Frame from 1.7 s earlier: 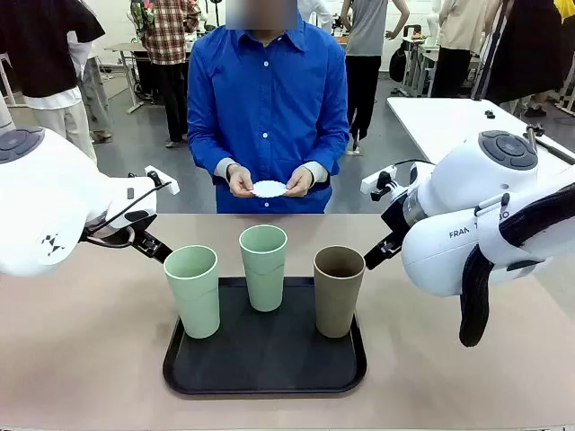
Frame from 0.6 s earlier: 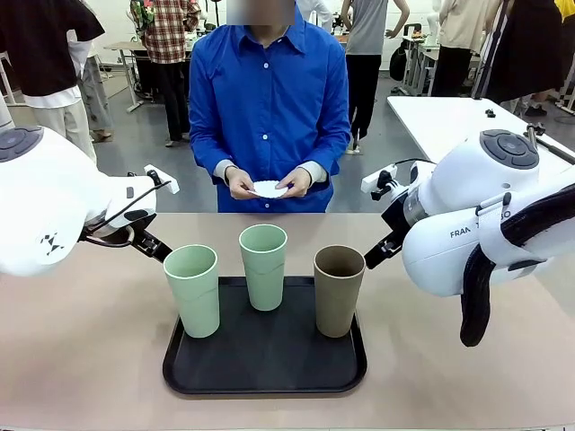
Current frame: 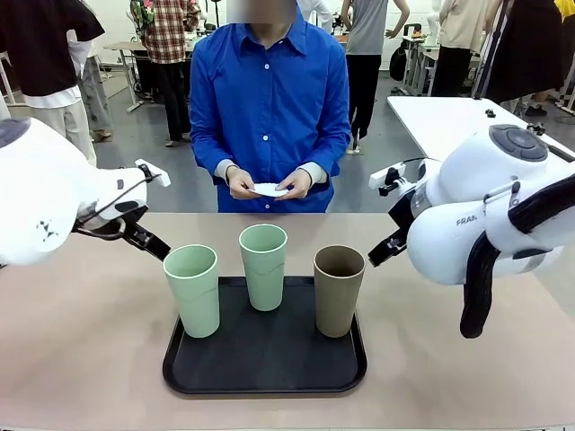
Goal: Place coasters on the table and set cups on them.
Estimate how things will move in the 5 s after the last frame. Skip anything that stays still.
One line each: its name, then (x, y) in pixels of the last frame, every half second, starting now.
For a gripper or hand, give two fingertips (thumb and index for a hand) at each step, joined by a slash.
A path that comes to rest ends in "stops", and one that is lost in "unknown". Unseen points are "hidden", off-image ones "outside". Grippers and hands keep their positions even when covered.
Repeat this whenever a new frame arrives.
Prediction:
white scalloped coaster: (269, 189) (271, 190) (272, 190) (271, 191) (270, 191) (270, 191) (271, 188) (273, 185) (279, 180) (275, 220) (273, 239)
stack of white coasters: (268, 190) (270, 191) (271, 191) (270, 192) (269, 193) (268, 192) (267, 189) (266, 185) (263, 180) (264, 173) (263, 174)
hand on the left: (252, 188)/(260, 196) (254, 189)/(260, 197) (256, 190)/(259, 198) (256, 190)/(258, 198) (255, 190)/(256, 198) (255, 190)/(255, 197) (255, 186)/(259, 193) (254, 183)/(262, 190) (251, 177)/(261, 185) (250, 170)/(261, 178) (250, 172)/(261, 180)
hand on the right: (277, 189)/(276, 198) (280, 189)/(281, 198) (282, 189)/(285, 197) (282, 189)/(285, 197) (282, 189)/(285, 197) (282, 189)/(285, 196) (284, 187)/(285, 195) (286, 185)/(286, 193) (293, 179)/(288, 186) (288, 219)/(289, 226) (284, 229)/(291, 242)
robot's left gripper: (166, 258)/(137, 241) (134, 255)/(106, 237) (90, 275)/(62, 252) (96, 258)/(75, 250) (36, 204)/(49, 237) (17, 205)/(27, 245) stops
robot's right gripper: (406, 244)/(375, 262) (446, 259)/(411, 276) (458, 268)/(417, 291) (452, 264)/(416, 267) (497, 271)/(493, 234) (537, 281)/(546, 234) (561, 285)/(573, 237) stops

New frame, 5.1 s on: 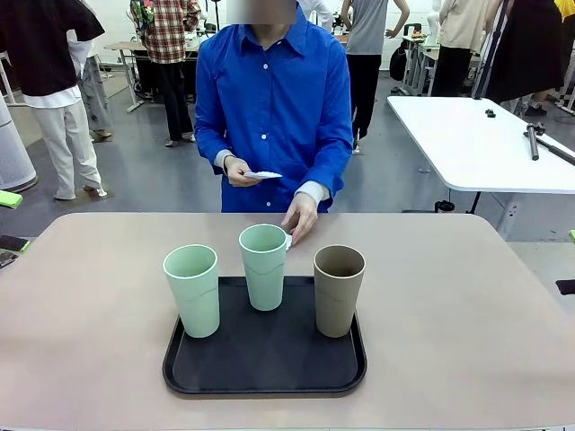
hand on the left: (250, 173)/(261, 181) (246, 177)/(256, 184) (244, 180)/(252, 187) (245, 180)/(253, 187) (254, 179)/(261, 186) (259, 180)/(265, 186) stops
hand on the right: (283, 229)/(292, 243) (273, 198)/(273, 207) (267, 179)/(261, 186) (268, 179)/(261, 186) (277, 177)/(271, 185) (282, 179)/(277, 185) (281, 179)/(276, 186) (282, 179)/(277, 185) (284, 177)/(279, 183) stops
robot's left gripper: (18, 205)/(26, 246) (18, 205)/(26, 246) (18, 205)/(26, 246) (18, 205)/(26, 246) (19, 208)/(26, 246) (42, 206)/(35, 208) (65, 223)/(64, 193) (70, 226)/(71, 197) (108, 224)/(111, 191) (128, 231)/(141, 201) (141, 255)/(159, 226)

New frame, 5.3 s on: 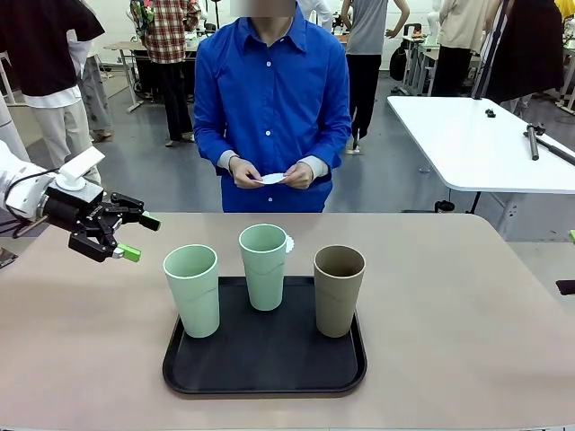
robot's left gripper: (140, 258)/(160, 228) (139, 257)/(159, 228) (128, 266)/(160, 239) (137, 289)/(169, 258) (153, 287)/(180, 259) (167, 285)/(193, 259) (161, 296)/(191, 270) (161, 298)/(193, 273) (170, 299)/(201, 274) (176, 304)/(208, 280) (180, 311)/(214, 287)

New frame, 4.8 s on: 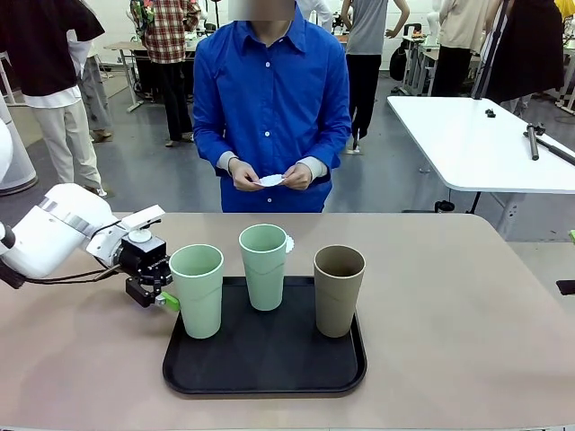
light green cup: (198, 291) (195, 293) (195, 293) (195, 293) (195, 293) (196, 292) (164, 237) (132, 182) (128, 173) (169, 157) (207, 155)
robot's left gripper: (180, 307)/(212, 283) (179, 316)/(213, 293) (183, 322)/(218, 298) (184, 327)/(220, 303) (188, 328)/(223, 305) (202, 322)/(216, 312) (176, 282)/(207, 259) (132, 205)/(160, 186) (133, 206)/(161, 188) (173, 186)/(195, 172) (226, 176)/(240, 165)

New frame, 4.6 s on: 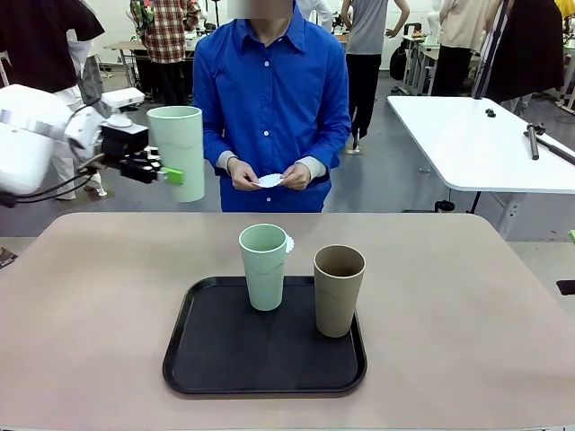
light green cup: (179, 153) (214, 155) (249, 158) (271, 159) (272, 161) (275, 168) (279, 183) (282, 197) (280, 203) (279, 208) (278, 212)
robot's left gripper: (184, 181)/(203, 168) (234, 176)/(248, 165) (260, 178)/(272, 166) (279, 185)/(289, 172) (279, 185)/(290, 173) (280, 189)/(290, 176) (287, 211)/(297, 197) (286, 220)/(296, 207) (281, 224)/(292, 211) (281, 232)/(292, 219) (281, 234)/(292, 221)

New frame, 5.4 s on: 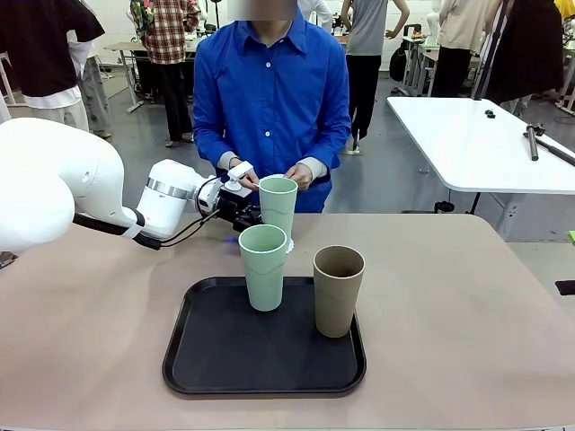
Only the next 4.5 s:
robot's left gripper: (280, 236)/(292, 222) (280, 238)/(291, 225) (277, 239)/(290, 224) (277, 239)/(290, 224) (275, 239)/(288, 225) (273, 239)/(286, 225) (268, 239)/(282, 226) (256, 238)/(270, 225) (216, 230)/(227, 218) (200, 221)/(202, 210)

